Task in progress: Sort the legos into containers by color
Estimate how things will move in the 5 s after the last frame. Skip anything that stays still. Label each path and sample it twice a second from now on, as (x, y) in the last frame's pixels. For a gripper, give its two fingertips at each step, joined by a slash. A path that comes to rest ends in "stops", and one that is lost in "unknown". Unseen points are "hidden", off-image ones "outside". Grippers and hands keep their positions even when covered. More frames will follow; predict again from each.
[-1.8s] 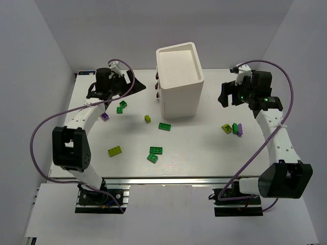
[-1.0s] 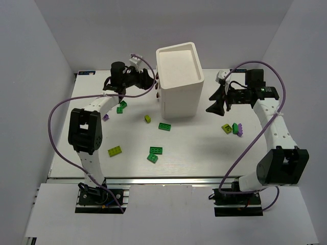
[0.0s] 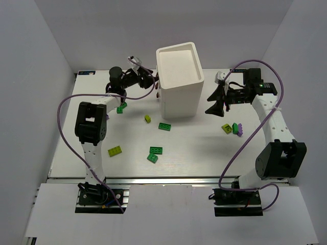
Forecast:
white drawer with brown handle: (175, 73) (176, 73) (176, 72) (177, 72) (170, 73) (164, 74) (161, 75) stops
long green brick: (156, 150) (156, 150) (156, 150) (156, 150) (156, 150) (156, 150) (156, 150) (156, 150) (156, 150) (156, 150) (148, 103)
robot's left gripper: (154, 72)/(159, 79) (157, 74)/(160, 80) (159, 77)/(160, 80) (159, 77)/(159, 77) (151, 76)/(151, 76) (140, 76)/(140, 76) (130, 70)/(137, 74) (102, 79)/(113, 76) (95, 111)/(109, 105) (104, 118)/(109, 116) (114, 132)/(123, 122)
robot's right gripper: (205, 111)/(207, 100) (205, 112)/(207, 100) (205, 112)/(207, 100) (205, 112)/(207, 101) (205, 112)/(207, 101) (205, 112)/(207, 100) (195, 125)/(195, 111) (173, 143)/(171, 130) (159, 158)/(157, 144) (154, 152)/(153, 146) (140, 106)/(141, 100)

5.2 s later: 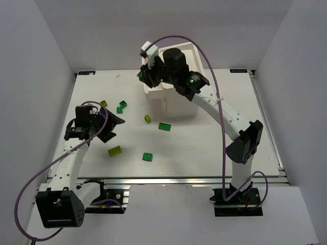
long green brick: (143, 76) hidden (154, 86) stops
robot's left gripper: (116, 133)/(124, 121) (119, 136)/(124, 121) (129, 144)/(136, 130) (135, 154)/(145, 141) (144, 161)/(153, 149) (148, 157)/(156, 147) (147, 160)/(156, 149) (150, 158)/(154, 153) (150, 113)/(155, 109) (158, 76)/(164, 74) (156, 73)/(163, 71)
robot's right gripper: (140, 79)/(144, 74) (149, 77)/(154, 74) (147, 75)/(156, 68) (155, 81)/(164, 69) (167, 84)/(175, 73) (174, 82)/(183, 70) (177, 82)/(186, 72) (179, 82)/(188, 71) (186, 110)/(186, 110) (181, 118)/(183, 107) (180, 125)/(181, 113)

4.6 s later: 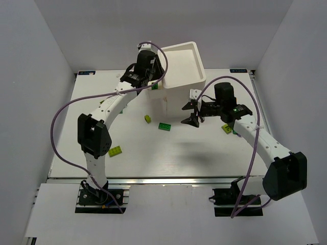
long green brick: (165, 127) (165, 127) (165, 127) (165, 127) (165, 127) (165, 131) (155, 105) (147, 79) (150, 76) (154, 83) (154, 83)
robot's left gripper: (158, 73)/(163, 71) (153, 73)/(163, 70) (146, 69)/(157, 65) (114, 76)/(126, 71) (109, 106)/(120, 99) (107, 110)/(119, 102) (109, 119)/(120, 112) (108, 110)/(121, 105) (112, 105)/(125, 101) (115, 106)/(126, 104) (117, 109)/(124, 108)
robot's right gripper: (180, 121)/(182, 109) (179, 127)/(180, 114) (178, 128)/(178, 115) (171, 134)/(171, 122) (165, 131)/(167, 120) (164, 131)/(165, 126) (158, 119)/(157, 113) (145, 77)/(147, 72) (148, 79)/(154, 70) (151, 71)/(158, 61) (159, 65)/(167, 56)

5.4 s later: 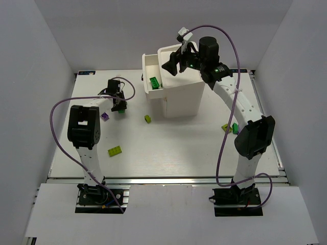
small green square brick: (122, 110) hidden (155, 77) (158, 74) (159, 71) stops
small green square brick: hidden (123, 103) (123, 103) (123, 103) (133, 105) (152, 109) (158, 108) stops
small narrow lime brick: (148, 118) (148, 118) (148, 118) (148, 118) (150, 122) (155, 127) stops
robot's left gripper: (118, 109)/(124, 108) (130, 75)/(135, 74) (149, 68)/(153, 66) (143, 61)/(143, 61) (115, 89)/(124, 81) (118, 105)/(128, 99) (123, 107)/(131, 102) (142, 106)/(145, 104) (148, 106)/(149, 104) (151, 105)/(152, 104) (157, 104)/(157, 103)
robot's right gripper: (162, 66)/(170, 57) (169, 65)/(169, 65) (168, 68)/(173, 63) (168, 70)/(172, 65) (169, 73)/(174, 68) (171, 77)/(176, 72) (171, 85)/(176, 77) (172, 99)/(174, 89) (173, 103)/(175, 93) stops

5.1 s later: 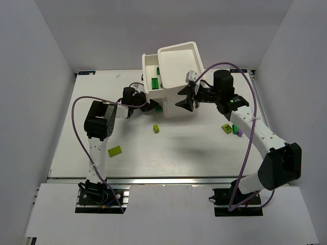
white drawer with brown handle: (161, 75) (161, 75) (161, 75) (161, 75) (161, 75) (161, 75) (161, 75) (161, 75) (161, 75) (165, 74) (171, 73)
long green brick: (154, 83) (154, 83) (154, 83) (154, 83) (154, 83) (154, 83) (154, 83) (154, 83) hidden hidden (162, 83)
small green square brick: (159, 108) (163, 122) (167, 128) (168, 129) (168, 129) (168, 129) hidden hidden hidden hidden hidden
small narrow lime brick: (156, 129) (156, 129) (158, 134) stops
robot's left gripper: (158, 105)/(159, 104) (160, 120)/(161, 119) (164, 127)/(164, 126) (154, 118)/(157, 114) (128, 115)/(136, 108) (106, 122)/(118, 113) (102, 129)/(113, 121) (110, 128)/(120, 119) (122, 106)/(124, 104) (136, 84)/(136, 84) (153, 79)/(154, 78)
robot's right gripper: (175, 103)/(177, 93) (175, 104)/(177, 94) (175, 104)/(178, 94) (179, 126)/(179, 110) (175, 137)/(176, 124) (165, 133)/(169, 122) (167, 132)/(168, 126) (145, 84)/(147, 78) (145, 83)/(150, 75) (157, 69)/(157, 69) (186, 55)/(186, 55)

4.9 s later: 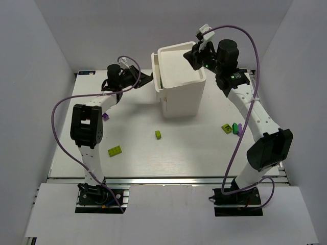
white drawer with brown handle: (171, 73) (178, 72) (178, 72) (178, 72) (178, 72) (178, 72) (178, 72) (178, 72) (179, 72) (177, 72) (172, 73)
robot's left gripper: (152, 79)/(153, 78) (157, 82)/(159, 78) (150, 87)/(153, 80) (150, 91)/(153, 86) (150, 88)/(154, 85) (153, 76)/(154, 71) (155, 77)/(154, 69) (158, 77)/(157, 71) (161, 77)/(160, 73) (160, 75)/(160, 75) (145, 75)/(145, 75)
robot's right gripper: (184, 54)/(184, 54) (197, 59)/(199, 58) (195, 68)/(202, 64) (194, 69)/(202, 65) (194, 69)/(202, 65) (194, 70)/(201, 65) stops

